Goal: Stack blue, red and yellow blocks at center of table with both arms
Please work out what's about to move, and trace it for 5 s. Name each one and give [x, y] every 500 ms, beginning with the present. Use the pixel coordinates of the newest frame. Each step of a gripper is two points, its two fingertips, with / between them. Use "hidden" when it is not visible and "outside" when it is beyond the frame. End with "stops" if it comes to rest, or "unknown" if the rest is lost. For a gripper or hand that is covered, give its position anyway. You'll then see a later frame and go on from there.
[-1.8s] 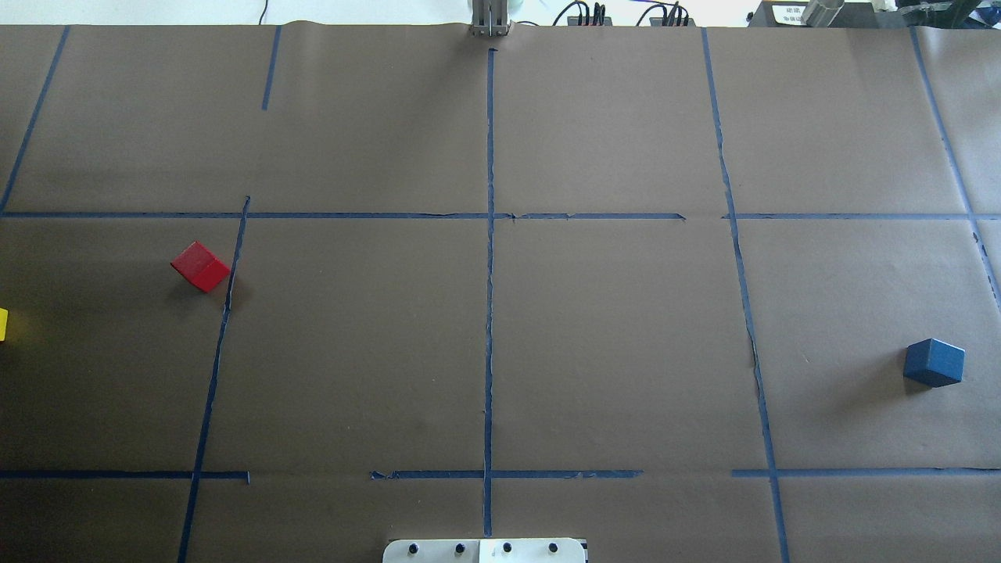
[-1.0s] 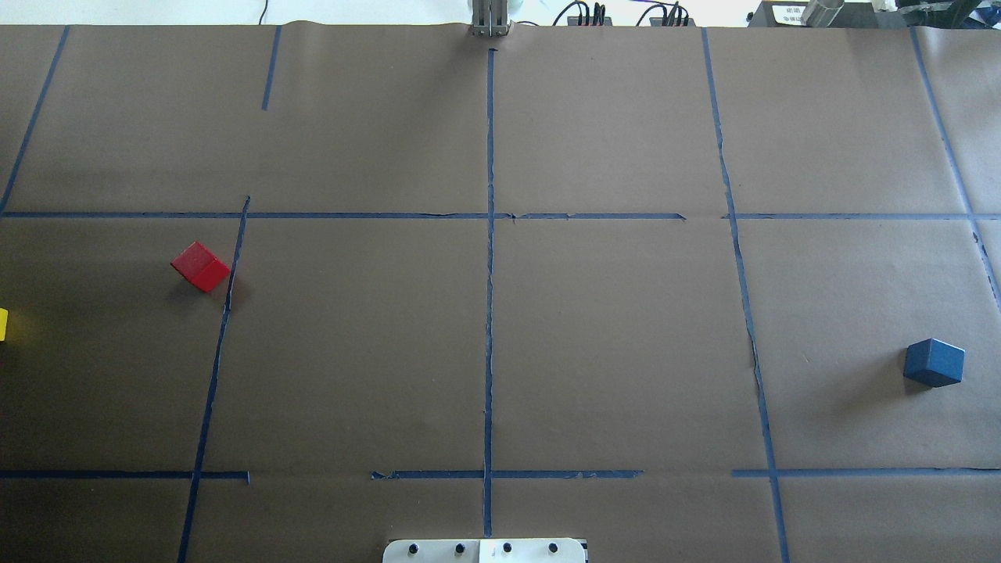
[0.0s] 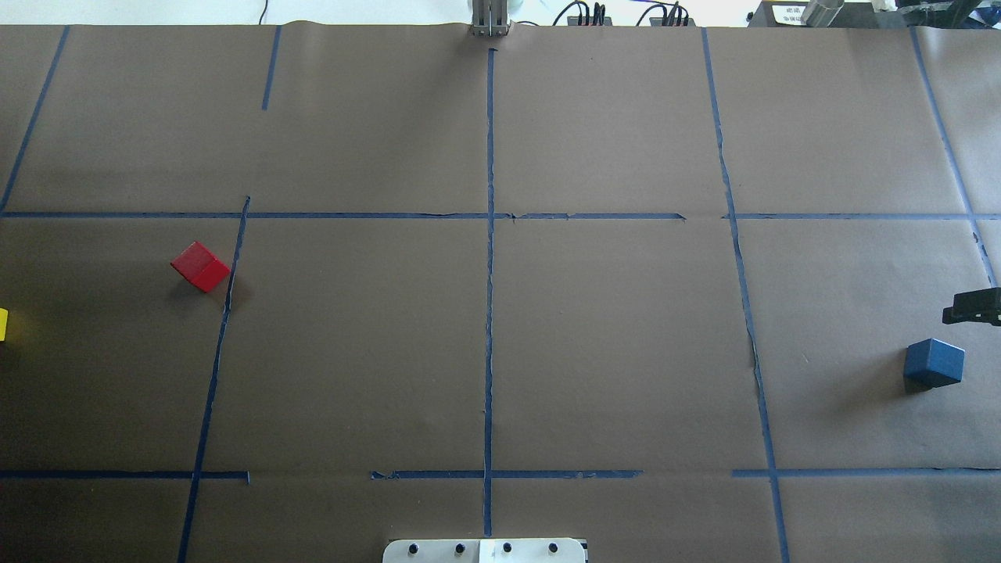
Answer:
blue block: [934, 363] [934, 363] [934, 363] [934, 363] [935, 363] [929, 360] [809, 307] [662, 267] [542, 262] [487, 271] [478, 282]
robot's right gripper: [946, 313]/outside [931, 336]/[992, 350] [921, 354]/[982, 366] [904, 357]/[963, 366] [913, 345]/[952, 352] [894, 337]/[928, 342] [786, 291]/[818, 292] [612, 249]/[646, 246] [498, 244]/[531, 241] [468, 263]/[500, 261] [460, 271]/[496, 270]

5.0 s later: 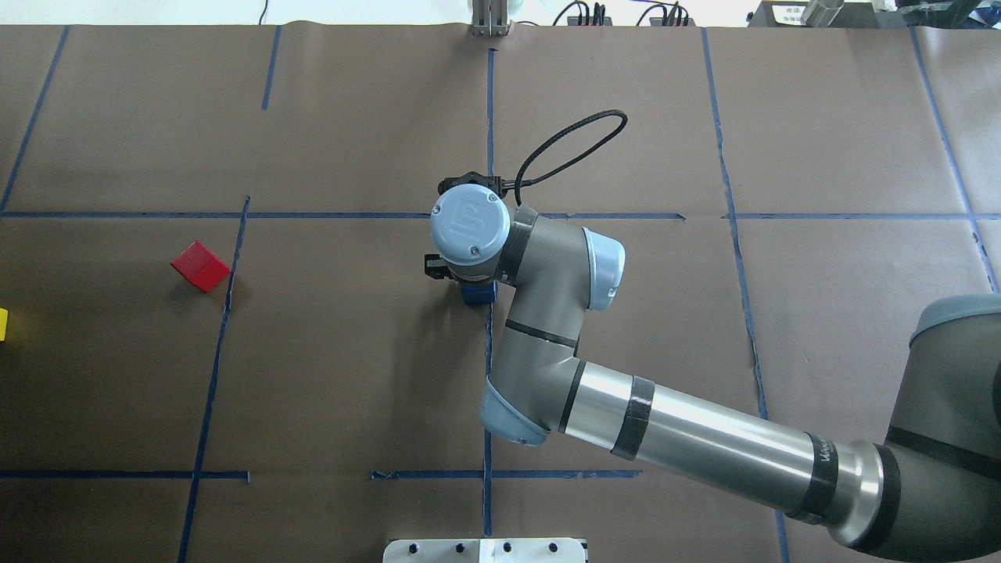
robot's left gripper: outside outside outside outside outside outside outside outside outside/[22, 227] [96, 231]/[139, 260] [156, 246]/[199, 276]
robot's right gripper: [459, 271]/[497, 270] [451, 266]/[507, 261] [496, 199]/[556, 194] [662, 129]/[719, 119] [894, 127]/[945, 105] outside outside stops

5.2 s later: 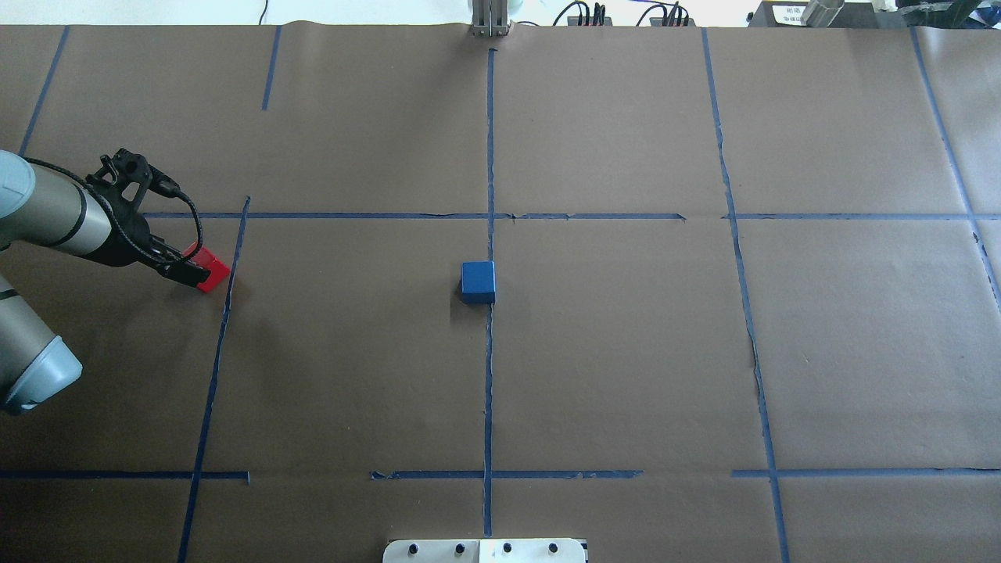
red block: [200, 267] [200, 267] [205, 266] [220, 260] [268, 252] [349, 262] [431, 273] [487, 279] [483, 275] [478, 272] [475, 269]
robot's left gripper: [162, 247]/[205, 276] [176, 255]/[217, 283] [190, 267]/[222, 289] [211, 262]/[237, 277] [288, 260]/[320, 264] [388, 283]/[423, 283] [459, 297]/[495, 296] [469, 289]/[504, 288] [463, 278]/[498, 277] stops

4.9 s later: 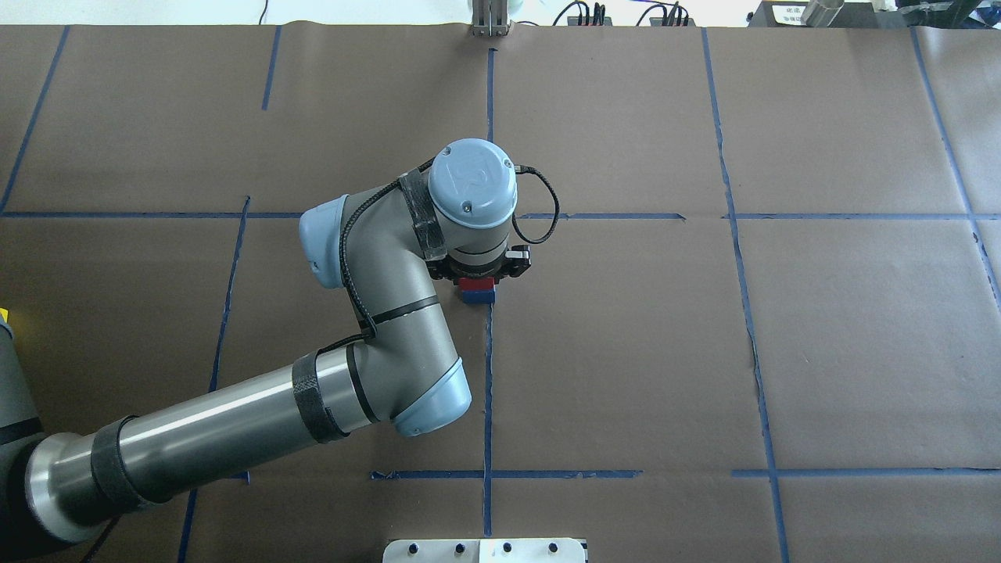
robot's left gripper: [459, 280]/[494, 279] [458, 280]/[494, 280] [456, 280]/[497, 280] [438, 258]/[499, 260] [311, 215]/[375, 228] [94, 226]/[160, 236] outside/[15, 295] outside outside outside outside

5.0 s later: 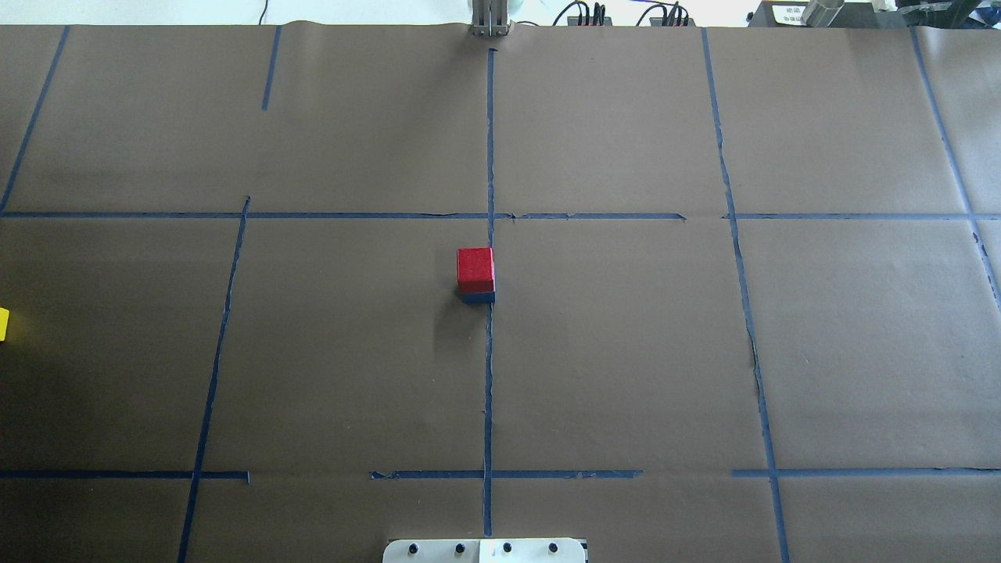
yellow block: [2, 325] [5, 313] [77, 270] [214, 232] [320, 228] [408, 241] [470, 252] stops
robot's left gripper: outside outside/[9, 304] [60, 260]/[95, 259] [196, 212]/[234, 214] [335, 225]/[376, 227] [428, 238]/[467, 236] [452, 247]/[490, 244] [452, 251]/[490, 248] [454, 251]/[492, 247] [454, 249]/[492, 246] [445, 247]/[502, 242]

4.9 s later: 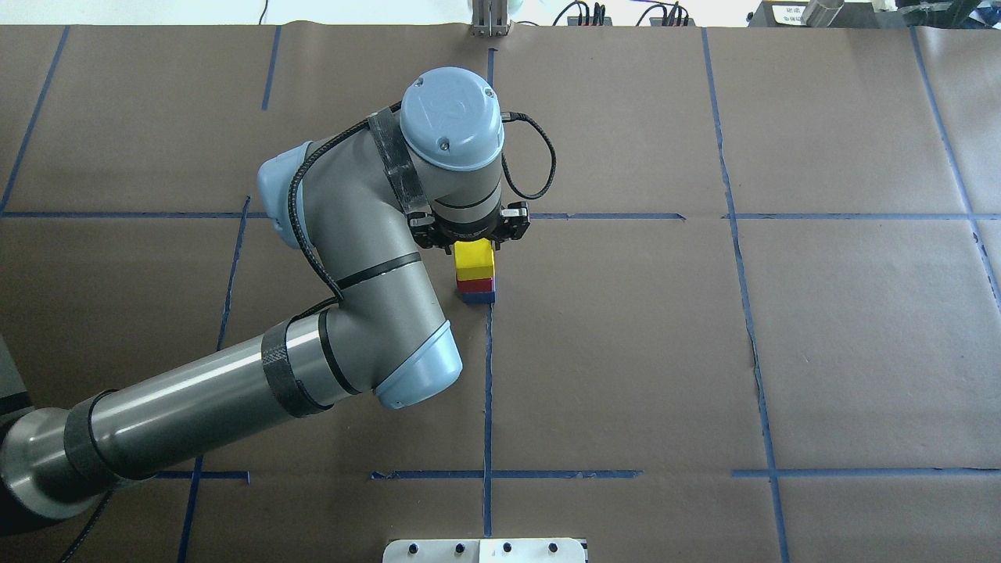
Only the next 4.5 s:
robot's left gripper: [450, 249]/[497, 244] [437, 230]/[503, 224] [328, 199]/[395, 202] [112, 160]/[176, 177] outside outside outside stops

